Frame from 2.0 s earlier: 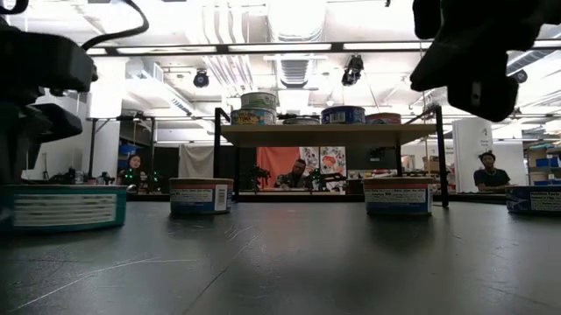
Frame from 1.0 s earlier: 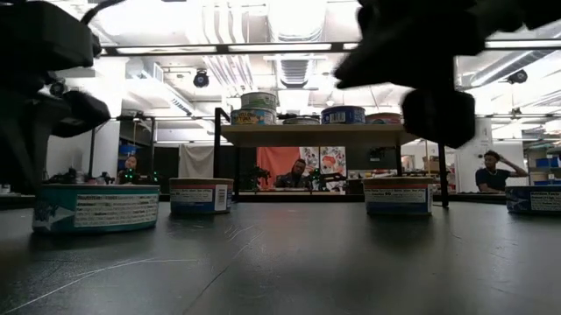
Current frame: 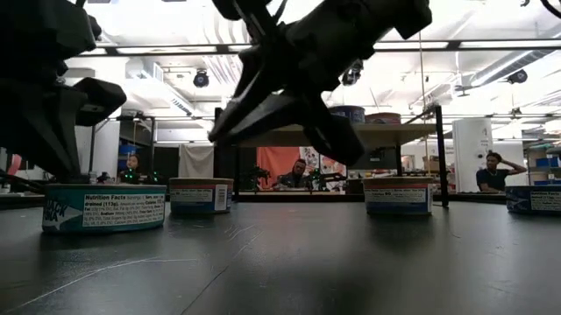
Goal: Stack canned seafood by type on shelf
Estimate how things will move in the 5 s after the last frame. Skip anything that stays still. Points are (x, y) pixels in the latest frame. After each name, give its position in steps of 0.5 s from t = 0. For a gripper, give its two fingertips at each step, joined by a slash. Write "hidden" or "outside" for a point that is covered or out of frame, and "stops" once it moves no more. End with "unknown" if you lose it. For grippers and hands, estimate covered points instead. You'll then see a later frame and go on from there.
teal skipjack tuna can: (104, 208) (110, 208) (116, 208) (122, 208) (138, 205) (157, 201) (164, 202) (168, 205) stops
left gripper: (72, 181)/(80, 179) (76, 184)/(83, 181) (80, 186)/(87, 183) (84, 186)/(91, 182) (78, 191)/(85, 188) (69, 199)/(77, 195) (90, 194)/(98, 190) (118, 186)/(126, 181) (140, 180)/(148, 175) stops
right gripper: (209, 138)/(216, 145) (203, 139)/(222, 156) (196, 138)/(229, 166) (191, 133)/(232, 168) (188, 131)/(233, 172) (186, 129)/(234, 176) (193, 135)/(242, 182) (201, 143)/(252, 189) (207, 149)/(259, 195) (203, 147)/(254, 192) (199, 146)/(250, 190)

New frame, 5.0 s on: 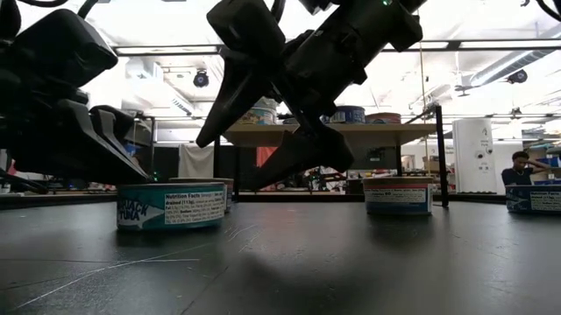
teal skipjack tuna can: (171, 207) (166, 202) (163, 203) (161, 205) (161, 199) (156, 196) (152, 196) (149, 197) (149, 193) (156, 183) (175, 147)
left gripper: (141, 182)/(148, 179) (138, 182)/(144, 179) (135, 182)/(142, 178) (133, 182)/(139, 178) (131, 181)/(137, 177) (125, 180)/(131, 177) (121, 180)/(127, 176) (119, 180)/(124, 176) (119, 181)/(125, 176) (127, 132)/(133, 129) (139, 79)/(145, 83)
right gripper: (199, 146)/(250, 190) (192, 138)/(242, 185) (189, 135)/(239, 183) (191, 138)/(242, 185) (191, 137)/(243, 185) (183, 131)/(235, 183) (164, 141)/(212, 195) (143, 155)/(186, 211) (137, 161)/(173, 214) (151, 167)/(180, 200) (173, 139)/(197, 160)

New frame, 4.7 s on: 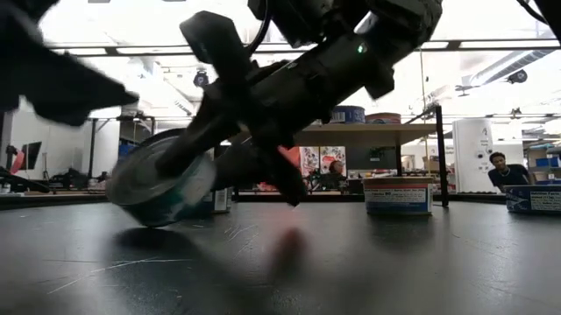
teal skipjack tuna can: (161, 178) (184, 127) (206, 76) (224, 31) (220, 20) (218, 18) (218, 15) (218, 11) hidden hidden (192, 5)
left gripper: (134, 101)/(139, 97) (143, 65)/(148, 73) (151, 29)/(158, 50) (165, 0)/(171, 31) (189, 0)/(195, 30) (198, 0)/(205, 30) (206, 0)/(212, 28) (207, 0)/(212, 20) (197, 0)/(200, 6) (195, 0)/(194, 6) (198, 0)/(195, 13)
right gripper: (159, 169)/(186, 191) (183, 120)/(205, 140) (207, 71)/(224, 90) (227, 28)/(239, 46) (224, 16)/(236, 34) (221, 14)/(235, 32) (220, 8)/(236, 31) (224, 0)/(242, 28) (245, 0)/(260, 8) (252, 0)/(267, 0) (236, 0)/(246, 1)

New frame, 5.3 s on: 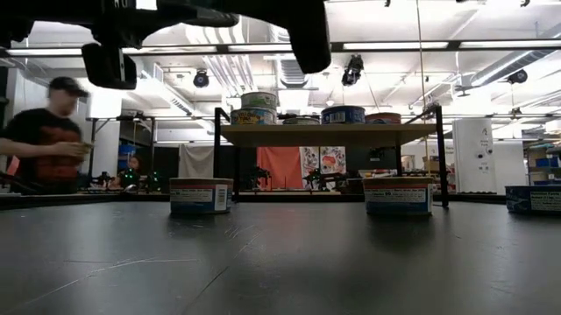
teal skipjack tuna can: (195, 6) (199, 6) (211, 8) (282, 2) (340, 30) (370, 47) (372, 26) (377, 44) (351, 54) (391, 61) (408, 92)
left gripper: (200, 0)/(198, 14) (203, 0)/(201, 18) (198, 0)/(198, 29) (187, 0)/(187, 0) (184, 8)/(181, 34) (186, 18)/(182, 31) (185, 2)/(184, 11) (179, 12)/(184, 29) (188, 17)/(187, 31) (194, 14)/(187, 25) (193, 0)/(191, 3)
right gripper: (215, 0)/(215, 3) (199, 0)/(195, 21) (210, 0)/(208, 14) (282, 0)/(280, 4) (344, 13)/(343, 25) (372, 33)/(372, 47) (372, 13)/(373, 25) (377, 33)/(379, 43) (353, 42)/(355, 56) (393, 48)/(395, 62) (406, 80)/(410, 95)

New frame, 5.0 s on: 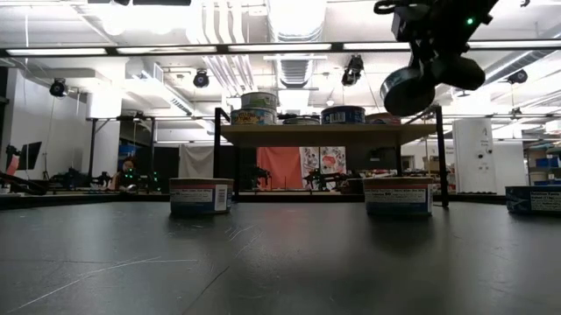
teal skipjack tuna can: (408, 92) (401, 100) (401, 103) (400, 108) (399, 113) stops
left gripper: (193, 0)/(191, 3) (193, 0)/(191, 3) (193, 0)/(191, 3) (195, 0)/(191, 4) (196, 0)/(190, 5) (198, 0)/(190, 5) (196, 1)/(190, 14) (194, 19)/(190, 43) (200, 44)/(197, 67) (212, 50)/(209, 67) (216, 56)/(213, 71)
right gripper: (406, 80)/(410, 95) (404, 84)/(406, 102) (403, 88)/(404, 111) (401, 93)/(402, 112) (399, 98)/(400, 113) (396, 101)/(398, 114) (386, 89)/(389, 99) (372, 56)/(376, 59) (390, 49)/(396, 53) (440, 96)/(447, 99) (468, 128)/(475, 131)

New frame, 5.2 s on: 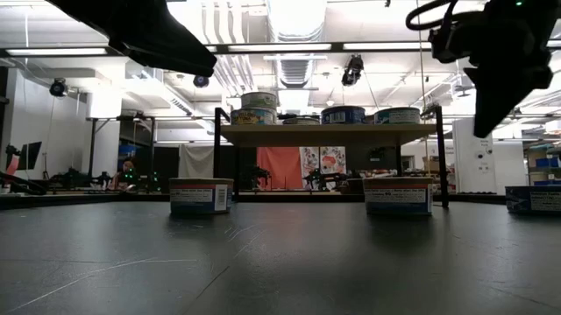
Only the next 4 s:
pink and blue can: (399, 196) (399, 196) (399, 196) (360, 197) stops
left gripper: (216, 60)/(213, 73) (228, 52)/(221, 67) (231, 73)/(222, 87) (229, 71)/(222, 88) (240, 65)/(231, 89) (252, 57)/(240, 92) (272, 51)/(253, 105) (295, 72)/(271, 126) (307, 75)/(282, 132)
right gripper: (475, 134)/(482, 136) (406, 128)/(411, 131) (399, 174)/(405, 177) (365, 174)/(371, 177) (365, 157)/(371, 160) (372, 142)/(378, 146) (400, 150)/(404, 153) (396, 170)/(402, 174) (390, 159)/(395, 164)

